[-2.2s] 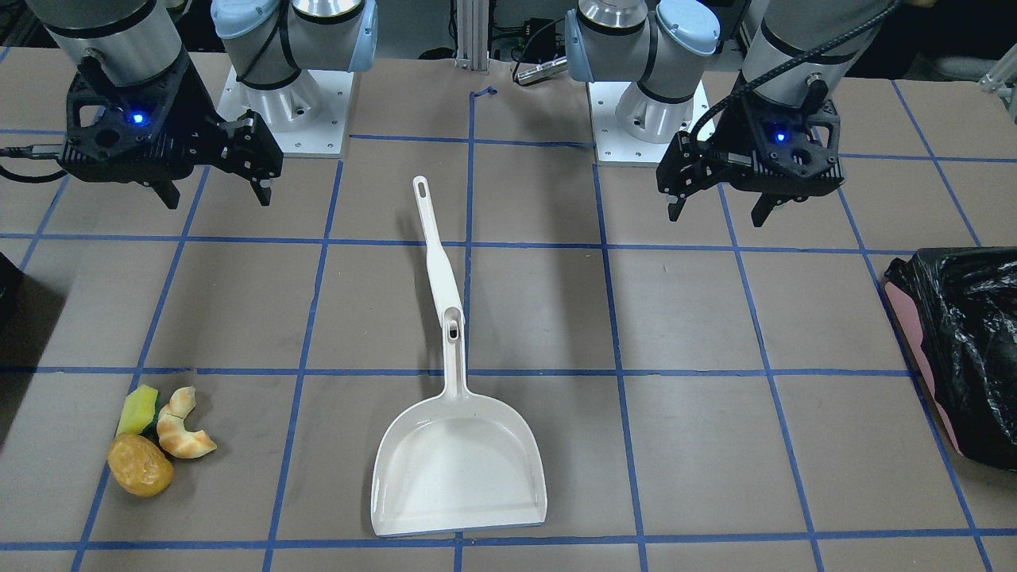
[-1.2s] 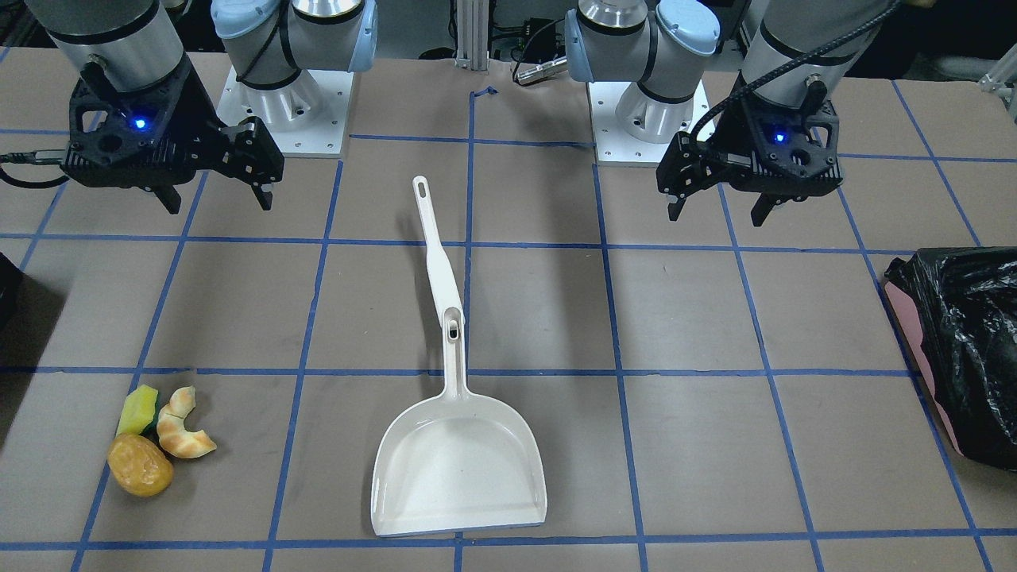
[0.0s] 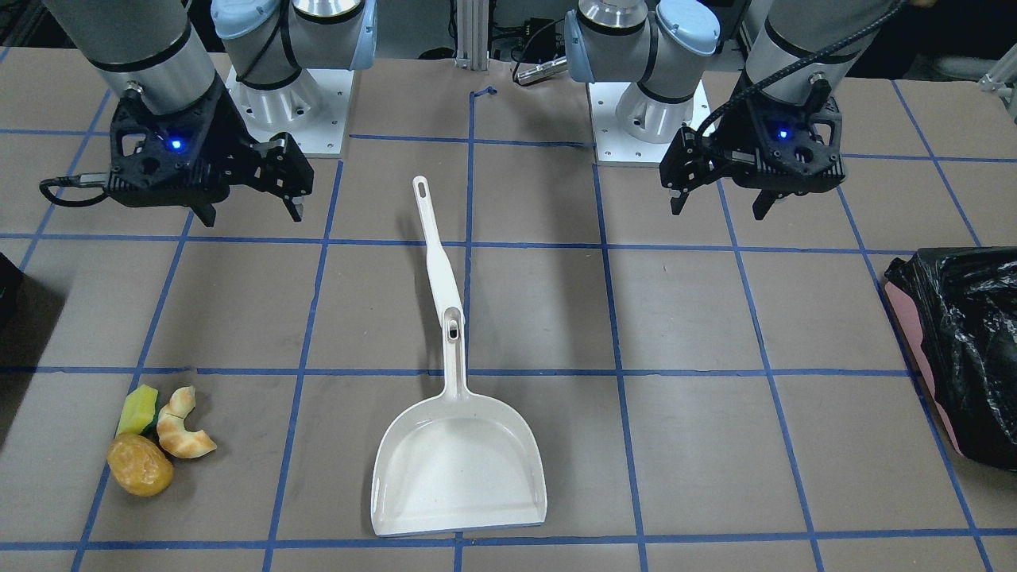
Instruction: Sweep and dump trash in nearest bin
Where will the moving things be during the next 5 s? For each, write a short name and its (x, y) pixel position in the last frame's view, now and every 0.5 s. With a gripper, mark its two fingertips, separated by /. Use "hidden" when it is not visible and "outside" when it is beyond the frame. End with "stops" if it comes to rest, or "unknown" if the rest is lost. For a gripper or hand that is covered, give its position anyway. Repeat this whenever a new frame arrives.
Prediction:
white dustpan: (458, 453) (458, 453) (458, 453) (458, 453) (458, 453) (458, 453) (458, 453) (458, 453) (458, 453) (445, 459) (431, 466)
robot's left gripper: (753, 215)/(677, 211) (728, 218)/(657, 213) (652, 200)/(587, 192) (604, 188)/(544, 182) (570, 187)/(513, 186) (545, 185)/(489, 183) (518, 188)/(463, 187) (506, 191)/(452, 192) (494, 192)/(441, 196) (478, 196)/(426, 201) (465, 202)/(414, 208)
robot's right gripper: (301, 219)/(221, 224) (404, 307)/(329, 315) (469, 374)/(400, 384) (489, 372)/(427, 382) (477, 360)/(419, 370) (477, 351)/(422, 361) (476, 341)/(426, 351) (478, 334)/(432, 343) (475, 335)/(436, 342) (463, 334)/(442, 337) (443, 337)/(420, 340)

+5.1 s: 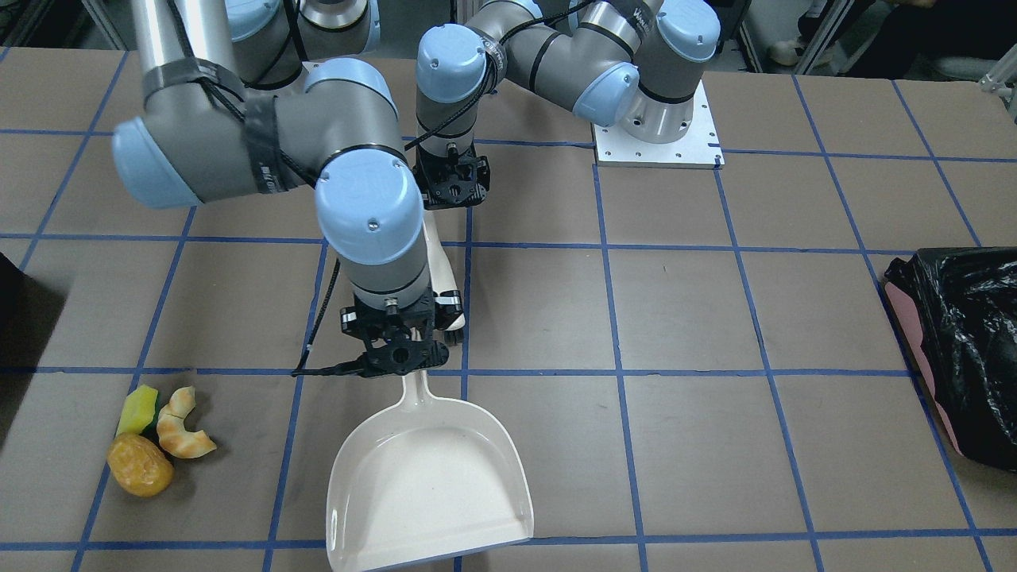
white dustpan: (427, 467) (282, 463) (155, 448) (86, 434) (62, 429) (38, 424) (29, 421) (38, 421) (46, 421) (50, 424) (55, 426)
white hand brush: (440, 265) (440, 265) (440, 265) (435, 277) (425, 301) (415, 324) (380, 349) (314, 377) (249, 404) (233, 414) (220, 424)
robot's left gripper: (465, 204)/(413, 210) (459, 205)/(410, 213) (450, 199)/(405, 206) (432, 205)/(413, 208) (431, 213)/(416, 215) (416, 248)/(399, 251) (370, 277)/(352, 279) (326, 285)/(307, 282) (291, 311)/(272, 307) (272, 333)/(253, 331) (254, 341)/(235, 340)
robot's right gripper: (423, 337)/(399, 341) (260, 332)/(232, 343) (78, 320)/(48, 338) outside outside outside outside outside outside outside outside

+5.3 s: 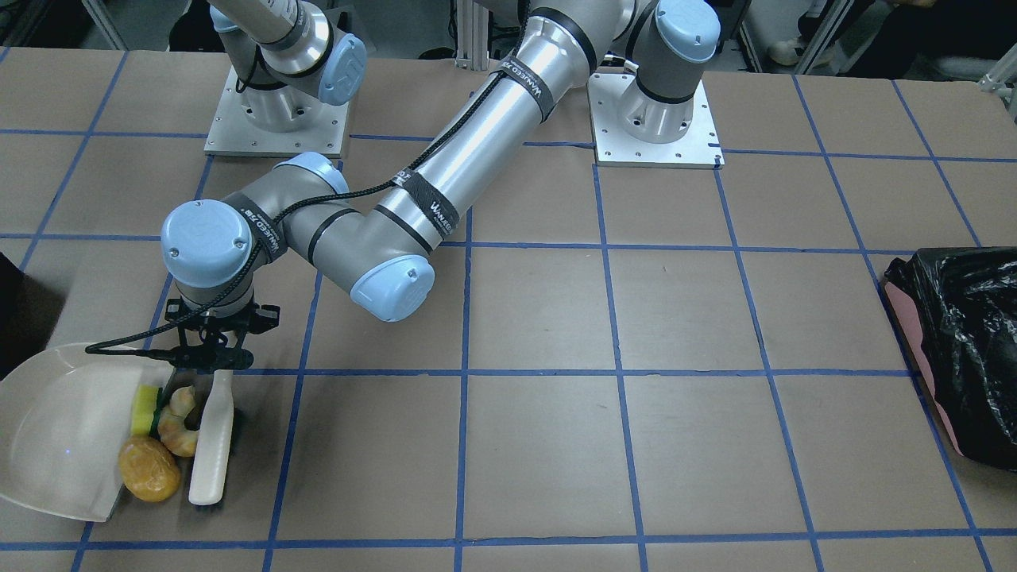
white dustpan: (57, 427) (61, 427) (65, 426) (69, 426) (74, 426) stops
white hand brush: (213, 429) (165, 410) (116, 391) (119, 383) (171, 385) (217, 379) (244, 368) (217, 366) (189, 364) (180, 366) (288, 392)
yellow-green sponge: (146, 410) (123, 397) (99, 384) (93, 384) (105, 395) (114, 400) (117, 399) (104, 399) (92, 399) (81, 398) (78, 391)
curved croissant piece: (180, 424) (168, 412) (157, 400) (152, 394) (153, 395) (160, 394) (166, 393) (151, 396) (137, 399) (124, 401) (122, 395)
orange-brown potato: (148, 469) (118, 472) (88, 475) (75, 477) (79, 478) (86, 477) (92, 476) (90, 478) (89, 481) (86, 482) (76, 477)
robot's left gripper: (241, 335)/(222, 334) (201, 327)/(181, 325) (157, 305)/(137, 301) (121, 274)/(99, 269) (175, 288)/(154, 286) (251, 288)/(232, 289) (241, 279)/(223, 282) (208, 274)/(189, 277) (154, 274)/(134, 275) (169, 269)/(148, 270) (256, 284)/(235, 287)

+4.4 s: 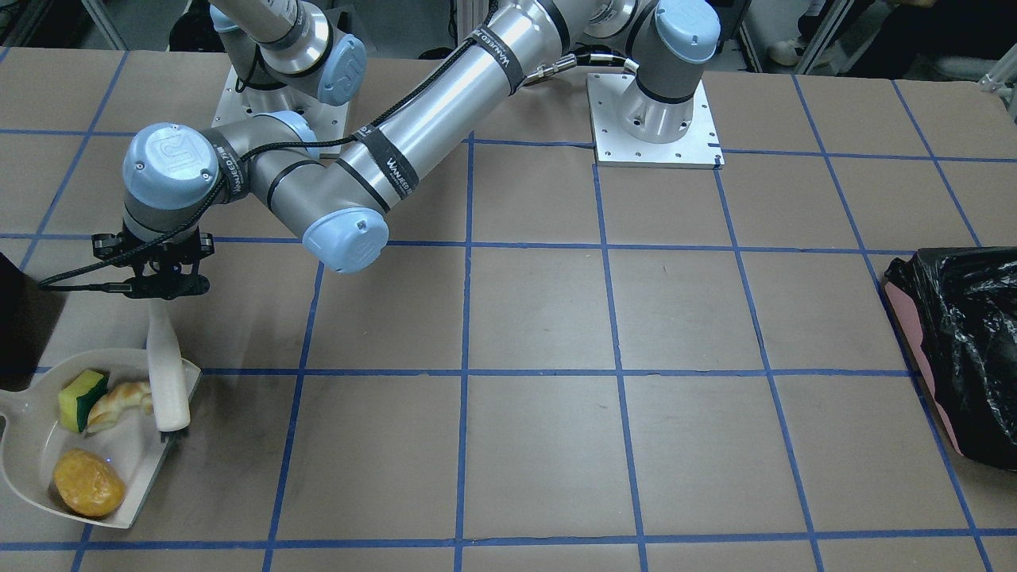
white dustpan: (79, 432) (79, 426) (75, 416) (34, 367) (10, 337) hidden hidden hidden hidden hidden hidden
white hand brush: (165, 362) (273, 388) (379, 409) (445, 342) (481, 297) (471, 285) (464, 276) (460, 272) stops
curved croissant piece: (124, 402) (122, 395) (117, 388) (49, 359) (8, 342) hidden hidden hidden hidden hidden hidden
orange-brown potato: (87, 483) (78, 477) (68, 472) hidden hidden hidden hidden hidden hidden hidden hidden
robot's left gripper: (162, 269)/(141, 270) (239, 279)/(218, 281) (381, 306)/(361, 308) (469, 252)/(451, 252) (488, 213)/(472, 213) (478, 204)/(463, 203) (487, 205)/(471, 204) (487, 206)/(471, 205) (492, 209)/(464, 205) (511, 233)/(451, 227) (629, 270)/(560, 265)

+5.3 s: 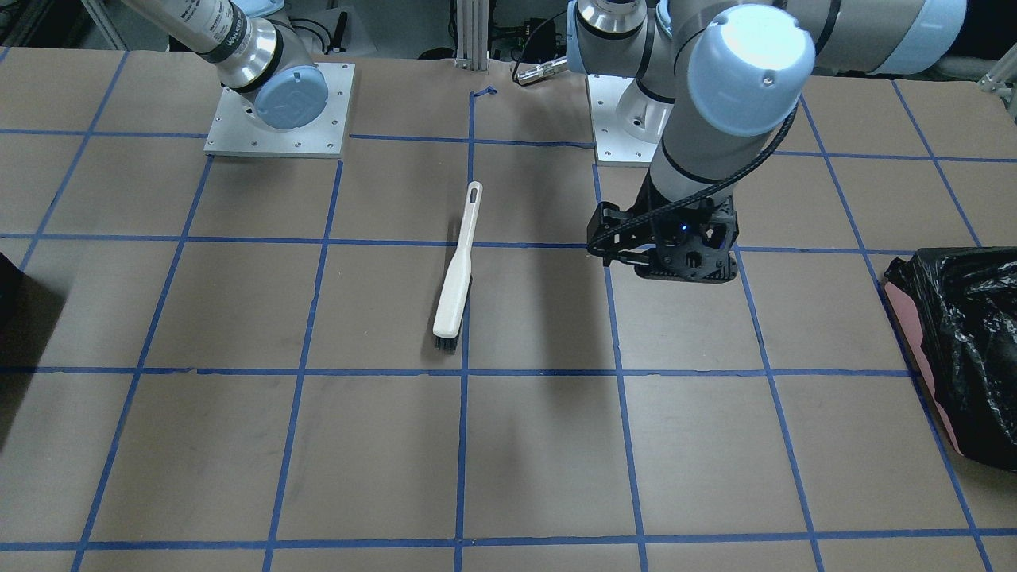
white dustpan: hidden hidden hidden hidden hidden hidden (8, 480) (116, 517) (228, 541) (314, 512) (401, 483)
robot's left gripper: (678, 266)/(607, 262) (725, 232)/(650, 229) (733, 217)/(659, 214) (732, 218)/(659, 215) (735, 216)/(660, 214) stops
robot's right gripper: outside outside outside outside outside outside outside outside (214, 423)/(183, 434) (394, 384)/(368, 388) (450, 358)/(427, 360)

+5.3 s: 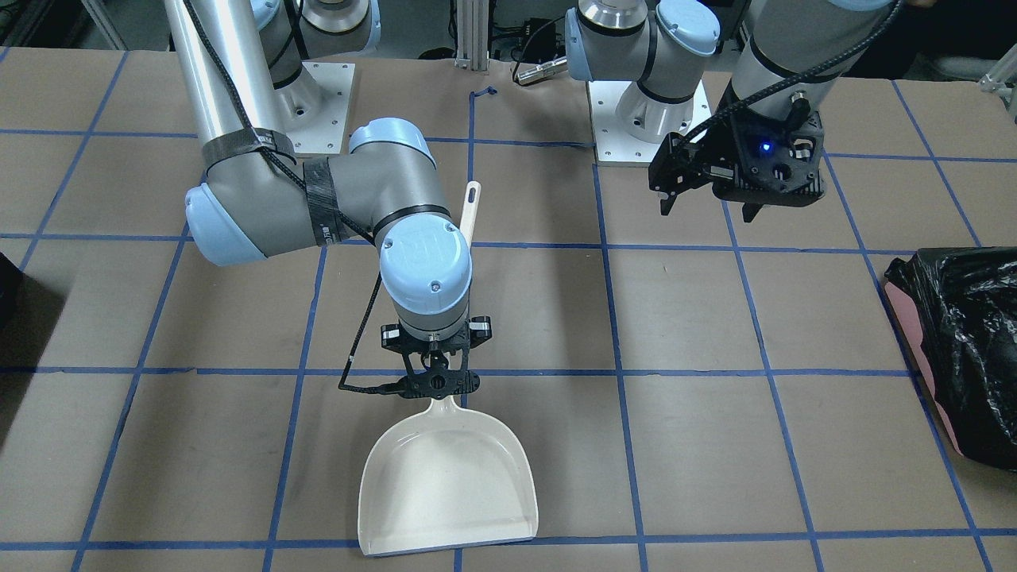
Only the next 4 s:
robot's right gripper: (452, 349)/(429, 351) (450, 339)/(428, 341) (450, 337)/(428, 339) (451, 337)/(429, 338) (455, 335)/(430, 337) (461, 335)/(424, 338) (463, 335)/(418, 340) (406, 336)/(349, 344) (258, 303)/(177, 313)

